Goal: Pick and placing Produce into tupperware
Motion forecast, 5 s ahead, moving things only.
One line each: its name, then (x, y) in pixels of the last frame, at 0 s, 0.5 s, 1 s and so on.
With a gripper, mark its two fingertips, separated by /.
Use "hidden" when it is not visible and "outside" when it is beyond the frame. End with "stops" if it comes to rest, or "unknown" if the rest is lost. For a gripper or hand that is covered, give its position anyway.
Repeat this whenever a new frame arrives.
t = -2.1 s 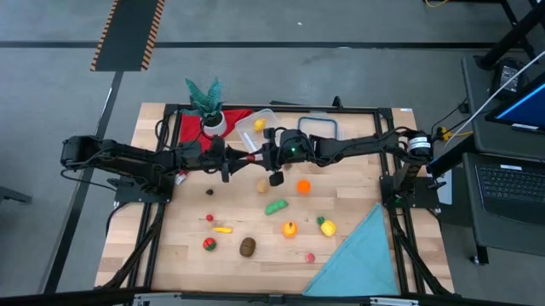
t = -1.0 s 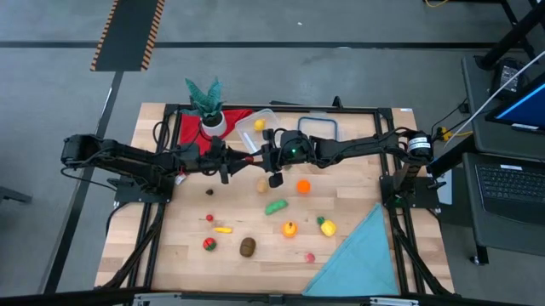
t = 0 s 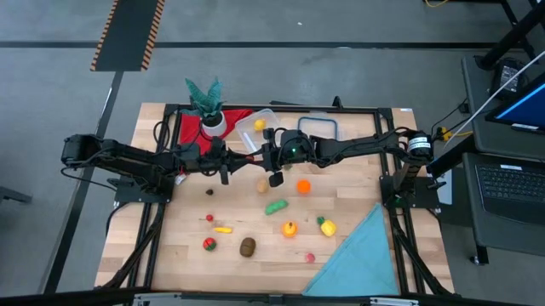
small red berry: (250, 158) (257, 160) hidden hidden hidden (303, 158) (303, 158) (303, 158) hidden hidden hidden
robot's right gripper: (249, 162)/(249, 157) (250, 166)/(249, 154) (254, 166)/(252, 153) (266, 159)/(266, 147) (296, 149)/(299, 137) (306, 160)/(309, 149) (310, 162)/(311, 152) (306, 160)/(305, 149) (307, 161)/(302, 152) (307, 163)/(302, 156) (307, 164)/(302, 157)

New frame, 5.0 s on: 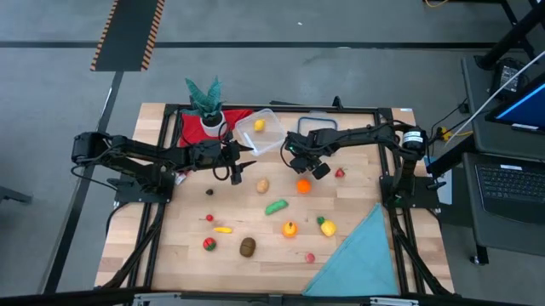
robot's left gripper: (254, 150)/(256, 161) (254, 150)/(256, 161) (254, 150)/(256, 161) (254, 150)/(256, 161) (254, 150)/(256, 161) (254, 150)/(256, 161) (254, 150)/(256, 161) (255, 149)/(257, 160) (255, 148)/(258, 160) (257, 147)/(259, 159) (268, 148)/(269, 160)
robot's right gripper: (307, 164)/(302, 157) (306, 162)/(301, 156) (305, 165)/(301, 158) (307, 164)/(302, 157) (309, 164)/(304, 157) (309, 164)/(304, 157) (307, 163)/(305, 159) (305, 160)/(304, 155) (295, 146)/(295, 142) (282, 148)/(282, 144) (280, 152)/(279, 148)

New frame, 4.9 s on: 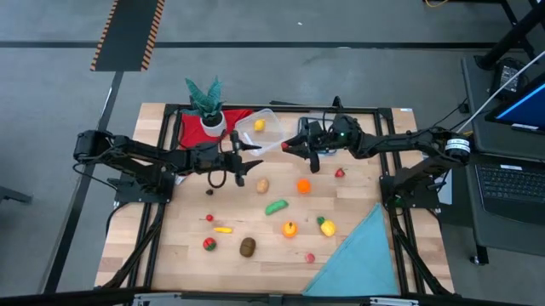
small red berry: (284, 145) (282, 147) (280, 150) (278, 152) (278, 153) (278, 153) (278, 153) (275, 158) (268, 160) (262, 158) (263, 158)
robot's left gripper: (263, 148)/(264, 160) (277, 139)/(279, 150) (277, 142)/(278, 152) (271, 144)/(273, 156) (268, 174)/(265, 186) (263, 159)/(262, 171) (263, 163)/(262, 175) (266, 158)/(266, 169) stops
robot's right gripper: (283, 150)/(282, 146) (276, 154)/(275, 150) (276, 152)/(275, 148) (278, 156)/(276, 152) (278, 156)/(276, 152) (278, 157)/(277, 153) (278, 157)/(277, 153) (274, 162)/(272, 157) (266, 163)/(265, 159) (261, 163)/(260, 159) (262, 161)/(260, 157)

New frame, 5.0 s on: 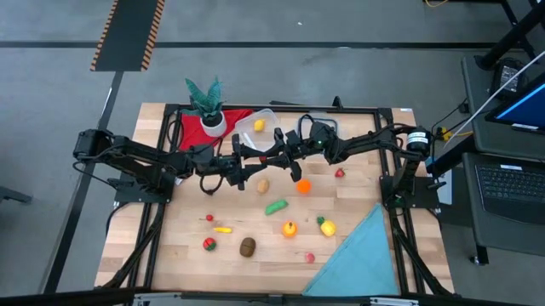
small red berry: (263, 158) (263, 158) (263, 158) (263, 157) (262, 154) (261, 151) (261, 149) (261, 144) (262, 133) (272, 120) (272, 124)
robot's left gripper: (266, 154)/(267, 165) (266, 155)/(267, 164) (266, 155)/(267, 162) (266, 153)/(266, 159) (264, 148)/(265, 154) (263, 147)/(264, 153) (264, 147)/(265, 153) (263, 140)/(264, 146) (265, 127)/(267, 132) (273, 116)/(276, 121) (272, 118)/(275, 123)
robot's right gripper: (262, 161)/(260, 157) (262, 161)/(261, 157) (262, 161)/(261, 157) (264, 164)/(260, 156) (270, 152)/(265, 144) (278, 146)/(276, 137) (298, 155)/(296, 142) (308, 168)/(305, 154) (305, 162)/(305, 148) stops

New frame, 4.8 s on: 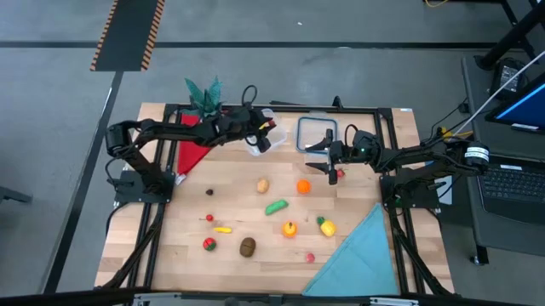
small red berry: (272, 124) hidden hidden hidden hidden hidden (268, 145) stops
robot's left gripper: (273, 120)/(276, 124) (269, 116)/(271, 121) (269, 122)/(272, 126) (267, 124)/(270, 129) (269, 124)/(273, 131) (274, 121)/(277, 130) (250, 131)/(252, 139) (221, 155)/(224, 162) (218, 165)/(220, 172) (216, 177)/(217, 185) (210, 186)/(212, 197)

